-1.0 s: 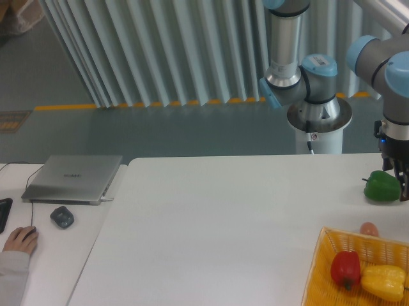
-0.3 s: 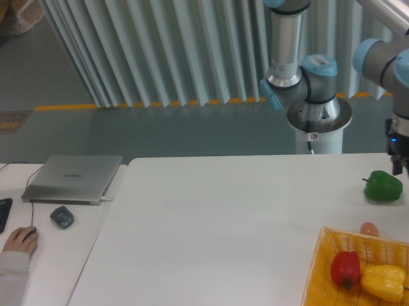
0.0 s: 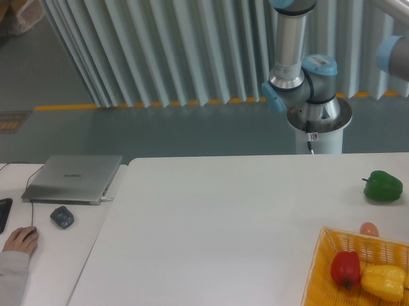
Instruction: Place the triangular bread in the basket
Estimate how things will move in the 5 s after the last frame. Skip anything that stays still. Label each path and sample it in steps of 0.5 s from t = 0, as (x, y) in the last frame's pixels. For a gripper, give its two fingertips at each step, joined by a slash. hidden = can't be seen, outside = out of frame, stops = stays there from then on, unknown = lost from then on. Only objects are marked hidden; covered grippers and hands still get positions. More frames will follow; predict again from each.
gripper: outside outside outside outside outside outside outside outside outside outside/(377, 209) (384, 209)/(357, 184)

